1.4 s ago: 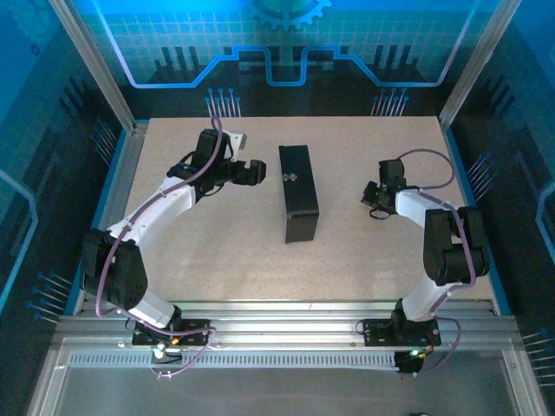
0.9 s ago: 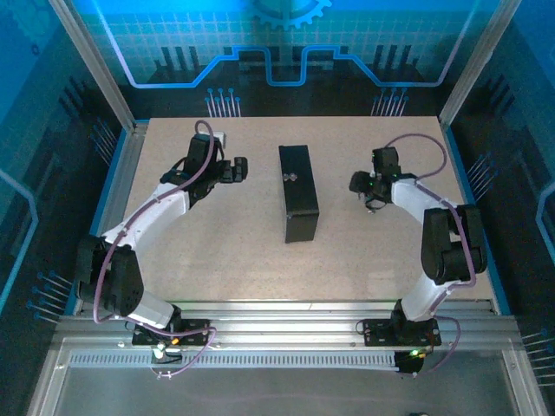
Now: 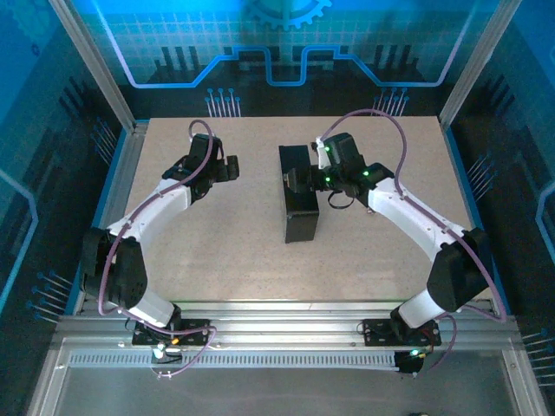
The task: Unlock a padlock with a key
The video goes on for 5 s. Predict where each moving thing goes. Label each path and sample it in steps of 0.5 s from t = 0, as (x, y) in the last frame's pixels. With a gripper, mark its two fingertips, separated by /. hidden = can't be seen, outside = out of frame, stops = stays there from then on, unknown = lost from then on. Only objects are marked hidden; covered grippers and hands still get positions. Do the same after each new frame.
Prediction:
robot's left gripper: (181, 167)/(212, 159) (187, 168)/(218, 160) (189, 168)/(220, 160) (193, 169)/(224, 161) (223, 172)/(252, 168) (236, 163)/(265, 158) (242, 164)/(270, 161) (245, 163)/(273, 162) (248, 165)/(275, 163) (254, 168)/(280, 164) (255, 167)/(281, 163)
robot's right gripper: (295, 175)/(323, 174) (289, 183)/(319, 179) (286, 185)/(316, 181) (285, 187)/(312, 185) (297, 176)/(316, 183) (300, 174)/(316, 183) (310, 188)/(327, 199) (309, 192)/(328, 201) (310, 192)/(327, 203) (320, 190)/(334, 207) (324, 187)/(339, 205)

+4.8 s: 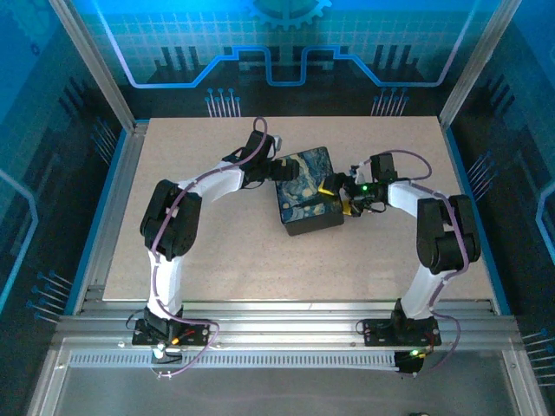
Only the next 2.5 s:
robot's left gripper: (255, 167)/(281, 164) (256, 167)/(281, 163) (254, 170)/(279, 167) (231, 168)/(259, 164) (171, 189)/(201, 182) (161, 199)/(190, 190)
robot's right gripper: (323, 189)/(338, 206) (326, 186)/(338, 205) (334, 183)/(347, 201) (348, 179)/(369, 192) (382, 200)/(412, 208) (372, 192)/(402, 195)

